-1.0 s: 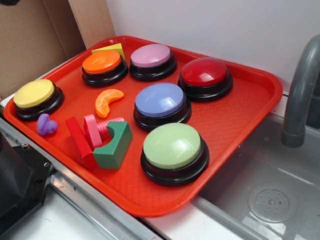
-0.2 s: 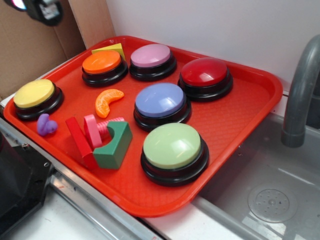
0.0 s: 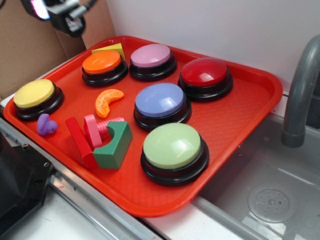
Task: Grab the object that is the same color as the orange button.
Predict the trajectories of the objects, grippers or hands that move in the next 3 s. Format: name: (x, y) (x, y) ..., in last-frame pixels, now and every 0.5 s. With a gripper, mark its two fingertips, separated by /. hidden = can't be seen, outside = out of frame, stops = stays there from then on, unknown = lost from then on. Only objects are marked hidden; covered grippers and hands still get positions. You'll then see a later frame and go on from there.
orange toy fruit slice: (106, 101) (106, 101) (106, 101) (105, 101) (103, 101) (102, 85) (102, 75)
robot's right gripper: (52, 21)/(78, 32) (82, 59)/(109, 68) (88, 86)/(116, 92) (96, 101)/(123, 105) (99, 100)/(116, 102) (95, 98)/(112, 101) (96, 56)/(113, 58)

